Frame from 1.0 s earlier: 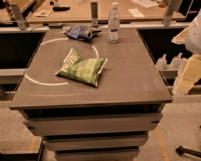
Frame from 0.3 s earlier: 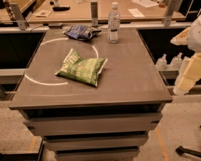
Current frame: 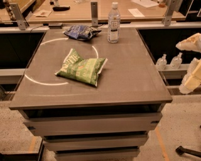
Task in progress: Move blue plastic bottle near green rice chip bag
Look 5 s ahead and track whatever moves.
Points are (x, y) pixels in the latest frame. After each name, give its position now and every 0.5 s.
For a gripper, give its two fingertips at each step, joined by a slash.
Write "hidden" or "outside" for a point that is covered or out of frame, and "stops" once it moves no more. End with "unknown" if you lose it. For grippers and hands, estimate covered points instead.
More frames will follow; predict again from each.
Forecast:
robot gripper: (182, 91)/(177, 46) (182, 94)/(174, 58) (183, 87)/(175, 59) (184, 73)/(177, 53) (175, 65)/(173, 49) (160, 59)/(166, 46) (148, 52)/(160, 40) (137, 43)/(153, 32) (127, 35)/(147, 24) (122, 33)/(141, 22) (117, 31)/(135, 21)

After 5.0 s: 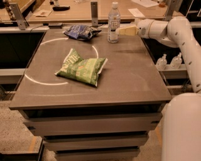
clear plastic water bottle: (114, 25) (114, 25) (114, 25) (114, 25) (115, 24) (117, 23) (120, 24) (124, 26) (126, 29) (114, 42) (107, 46)
robot gripper: (117, 31)/(135, 21) (114, 33)/(132, 23) (109, 31)/(127, 21) (106, 29)/(120, 20) (107, 26)/(117, 19) (111, 24)/(117, 19) (116, 25)/(121, 19) (121, 27)/(126, 21) (123, 32)/(127, 24) (110, 45)/(113, 36) (101, 49)/(105, 40)

